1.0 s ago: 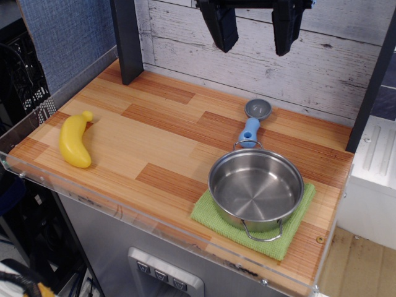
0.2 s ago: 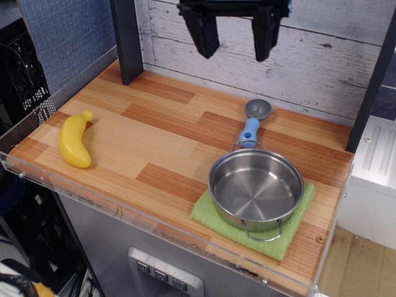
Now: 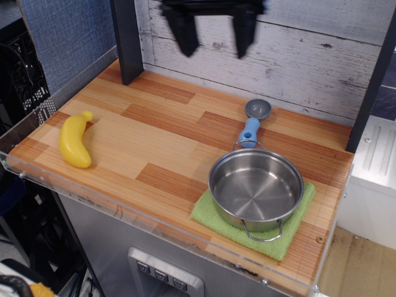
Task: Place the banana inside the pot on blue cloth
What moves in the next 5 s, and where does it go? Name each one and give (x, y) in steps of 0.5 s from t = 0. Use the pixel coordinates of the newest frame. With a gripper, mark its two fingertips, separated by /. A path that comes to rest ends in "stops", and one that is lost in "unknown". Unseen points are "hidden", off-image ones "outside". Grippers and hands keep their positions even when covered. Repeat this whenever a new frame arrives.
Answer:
yellow toy banana: (74, 140) (74, 140) (74, 140) (74, 140) (74, 140) (74, 140) (74, 140) (79, 141) (77, 140) (96, 110) (176, 109)
black robot gripper: (189, 56)/(241, 58) (111, 54)/(155, 55) (70, 87)/(110, 88) (68, 104)/(104, 109) (58, 123)/(92, 132) (42, 149)/(84, 156) (46, 155)/(92, 157) (60, 159)/(100, 158) (62, 152)/(92, 151) (76, 124)/(111, 124) (157, 126)/(193, 124)

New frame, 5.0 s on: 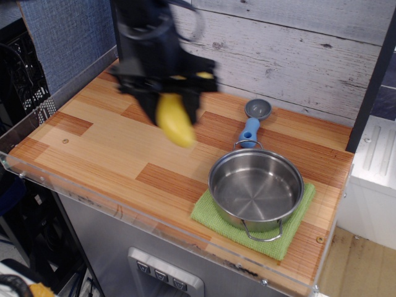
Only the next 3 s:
yellow toy banana: (176, 109) (236, 156) (250, 172) (250, 176) (251, 179) stops
black robot gripper: (157, 126)/(193, 124) (215, 166)/(251, 170) (225, 165)/(263, 171) (212, 134)/(258, 139) (199, 103)/(252, 106) (162, 47)/(211, 47) (158, 34)/(196, 36)

